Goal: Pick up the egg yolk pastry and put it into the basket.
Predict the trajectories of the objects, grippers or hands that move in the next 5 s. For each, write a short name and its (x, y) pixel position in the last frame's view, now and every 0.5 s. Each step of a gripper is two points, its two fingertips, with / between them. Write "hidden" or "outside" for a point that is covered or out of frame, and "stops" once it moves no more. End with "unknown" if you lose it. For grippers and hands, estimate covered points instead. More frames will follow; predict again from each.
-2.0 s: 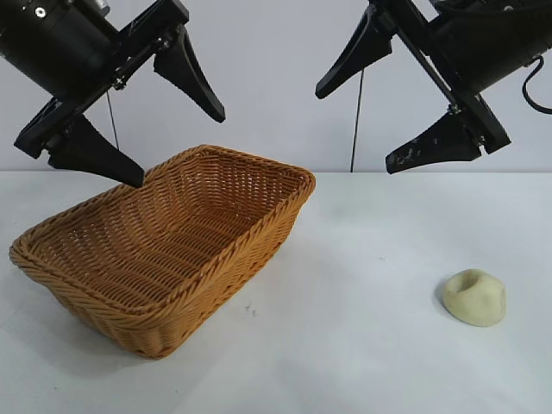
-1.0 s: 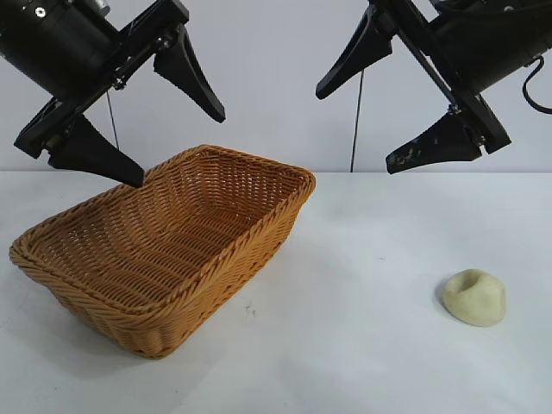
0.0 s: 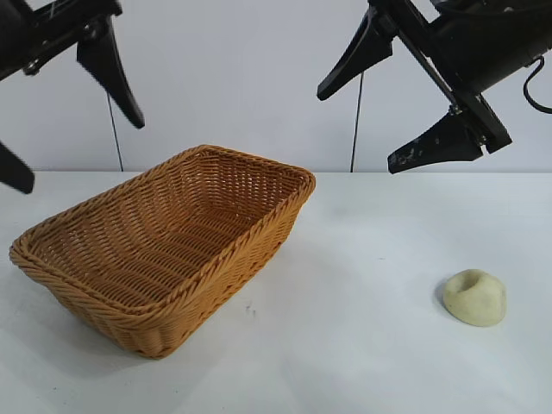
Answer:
wicker basket: (163, 248) (163, 248) (163, 248) (163, 248) (210, 235) (235, 243) (248, 255) (250, 262) stops
left gripper: (30, 190)/(141, 127) (6, 261)/(95, 196) (37, 335)/(127, 260) (70, 334)/(114, 296) (91, 285)/(104, 260) (95, 262)/(121, 253) (100, 263)/(132, 262) (90, 255)/(139, 251) (60, 218)/(146, 201) (14, 207)/(100, 195) (0, 206)/(37, 198)

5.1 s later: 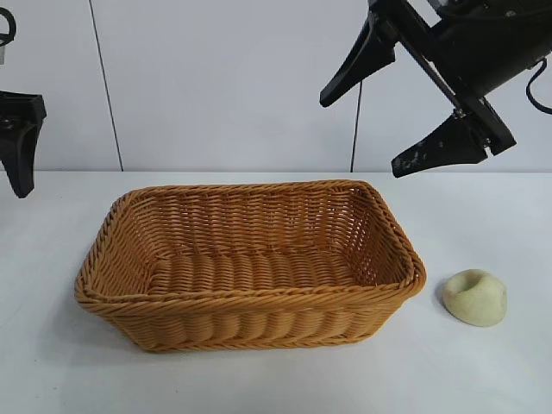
pale yellow egg yolk pastry: (474, 298) (474, 298) (474, 298) (474, 298) (474, 298) (474, 298) (474, 298) (474, 298) (478, 298) (485, 268) (424, 228)
right gripper: (323, 104)/(394, 174) (323, 104)/(394, 174) (323, 104)/(394, 174) (323, 105)/(395, 174) (323, 107)/(396, 175) (383, 144)/(471, 181) (424, 194)/(520, 214) (449, 247)/(545, 261) (459, 290)/(522, 293) (473, 277)/(510, 265) (415, 238)/(447, 221)

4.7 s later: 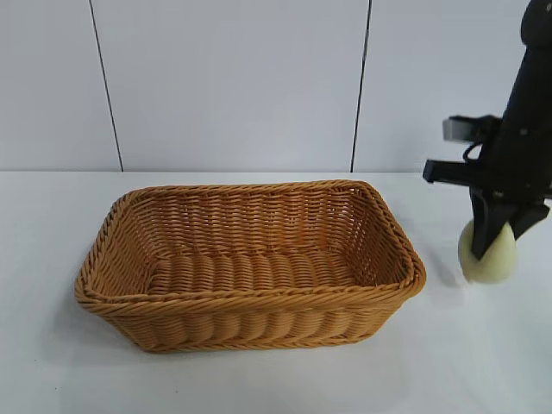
pale yellow egg yolk pastry: (487, 251) (389, 216) (291, 180) (279, 211) (268, 241) (259, 266) stops
right gripper: (478, 260)/(511, 242) (380, 226)/(411, 210) (283, 192)/(312, 177) (283, 178)/(333, 166) (284, 163)/(355, 155) (284, 151)/(372, 147) outside outside outside outside outside

